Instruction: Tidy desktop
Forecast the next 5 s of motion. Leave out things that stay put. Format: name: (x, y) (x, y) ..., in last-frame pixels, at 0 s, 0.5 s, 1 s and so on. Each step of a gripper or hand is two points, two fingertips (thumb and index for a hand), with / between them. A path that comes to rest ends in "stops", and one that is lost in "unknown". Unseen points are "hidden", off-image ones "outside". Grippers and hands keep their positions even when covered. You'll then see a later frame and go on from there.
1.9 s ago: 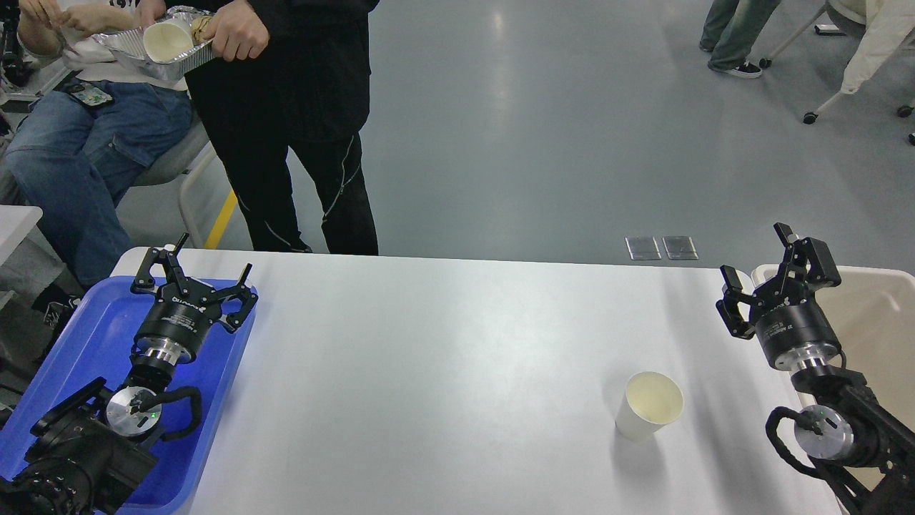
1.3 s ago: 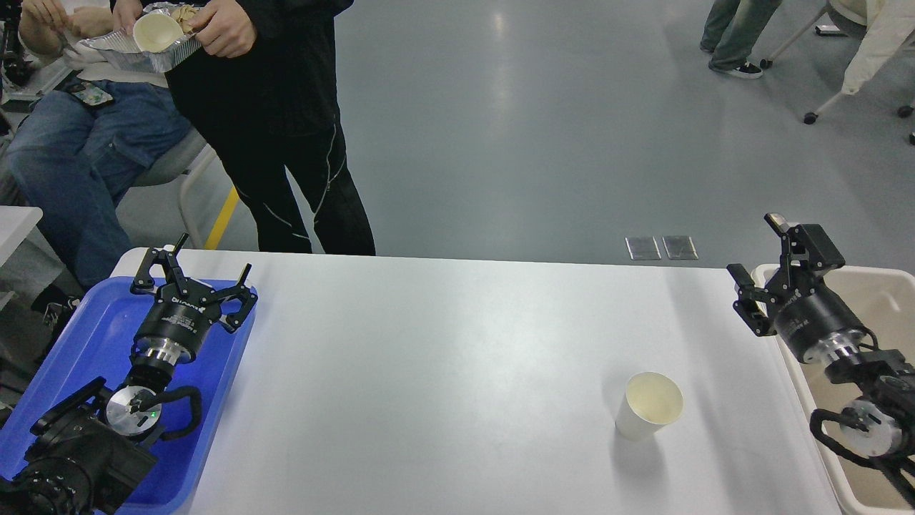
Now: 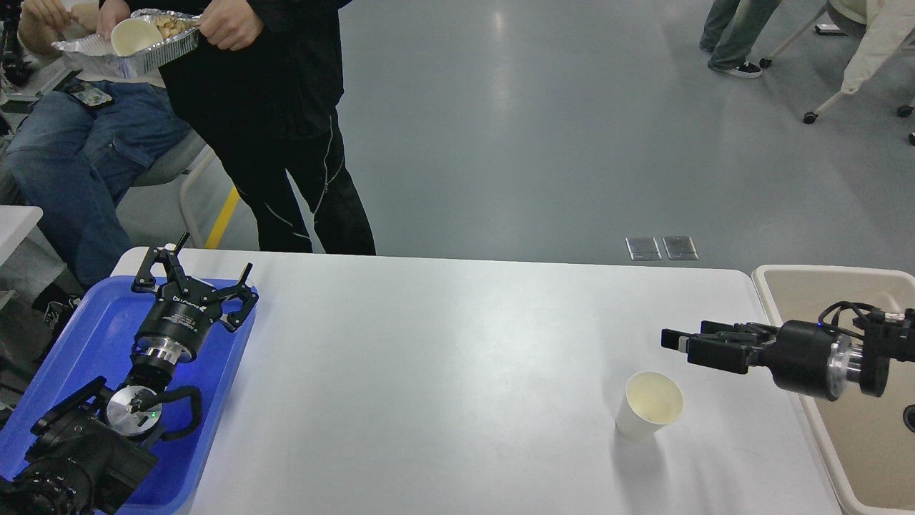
white paper cup: (649, 405) (649, 405) (649, 405) (649, 405) (649, 405) (646, 399) (649, 386) (668, 347) (698, 291) (713, 250) (722, 242)
foil tray with cup and scraps: (131, 43) (128, 49) (128, 50) (129, 52) (142, 69) (140, 66) (140, 64) (142, 65) (140, 58) stops
hand on the left: (124, 20)/(107, 37) (121, 25)/(105, 41) (121, 23)/(106, 37) (120, 22)/(106, 36) (137, 31)/(123, 43) (146, 31)/(129, 42) (145, 34)/(129, 46) (128, 41)/(113, 54) (116, 40)/(98, 50) (117, 34)/(100, 43) (124, 32)/(105, 45)
hand on the right: (199, 20)/(203, 34) (202, 25)/(205, 39) (195, 21)/(205, 40) (203, 29)/(207, 42) (210, 36)/(216, 49) (209, 36)/(215, 49) (210, 35)/(216, 48) (210, 33)/(215, 46) (211, 30)/(215, 43) stops
robot's right gripper: (656, 323)/(691, 314) (638, 365)/(672, 340) (631, 382)/(666, 355) (631, 387)/(659, 364) (638, 374)/(638, 374) (640, 374)/(640, 374) (640, 366)/(640, 366) (664, 323)/(664, 323) (693, 258)/(693, 258) (707, 217)/(707, 217) (716, 212)/(716, 212)

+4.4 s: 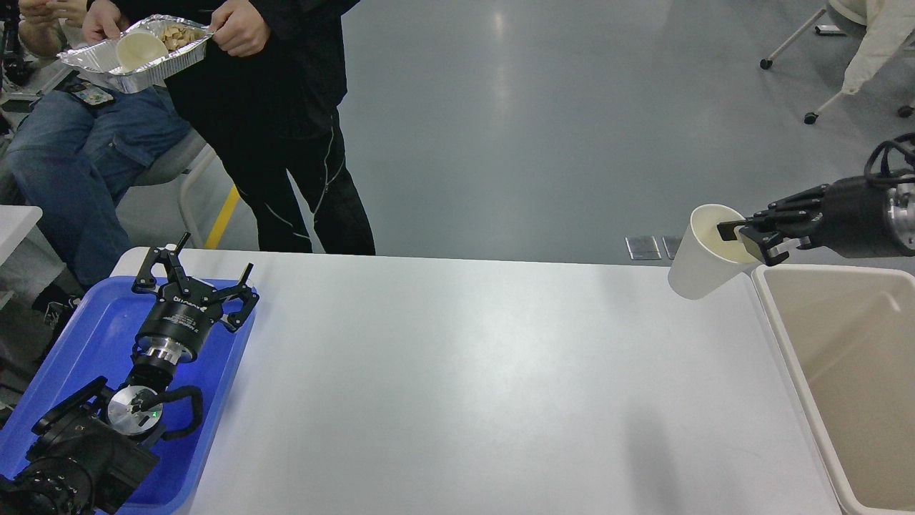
white paper cup: (712, 252) (719, 244) (747, 236) (811, 208) (871, 191) (905, 217) (912, 255) (911, 316) (903, 365) stops
foil tray with cup and scraps: (139, 53) (140, 56) (141, 60) (139, 57) (136, 52) (136, 49) (135, 46) (137, 53) (133, 60) (120, 69) (107, 91)
hand on the left: (116, 34)/(99, 43) (123, 32)/(104, 44) (134, 37)/(108, 48) (107, 45)/(86, 51) (62, 40)/(53, 56) (56, 41)/(60, 59) (54, 39)/(56, 55) (65, 52)/(57, 64) (71, 65)/(63, 78) (60, 72)/(53, 83) outside
hand on the right: (212, 24)/(216, 40) (212, 26)/(216, 40) (212, 27)/(216, 41) (209, 25)/(214, 40) (206, 23)/(209, 37) (207, 24)/(210, 39) (206, 24)/(210, 39) (204, 28)/(207, 43) (196, 27)/(197, 44) (187, 35)/(187, 52) (173, 55)/(177, 68)
robot's right gripper: (706, 220)/(706, 220) (713, 214)/(713, 214) (744, 207)/(744, 207) (812, 183)/(812, 183) (899, 166)/(899, 166) outside outside outside outside outside outside

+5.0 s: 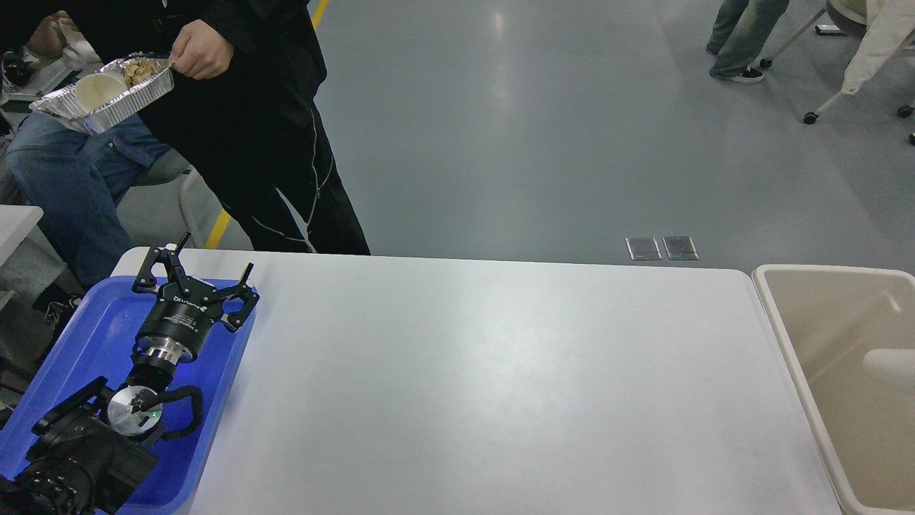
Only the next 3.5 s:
foil tray with cup and scraps: (106, 93) (100, 103) (96, 104) (94, 104) (87, 103) (98, 88) (118, 89) (140, 90)
hand on the right: (172, 56)/(176, 69) (163, 65)/(167, 77) (159, 66)/(165, 79) (158, 66)/(163, 79) (154, 66)/(160, 79) (170, 60)/(175, 73) (186, 55)/(190, 68) (202, 53)/(207, 66)
robot's right gripper: outside outside outside outside (906, 288)/(886, 338) (841, 243)/(802, 288) (787, 242)/(743, 282) (764, 246)/(719, 285)

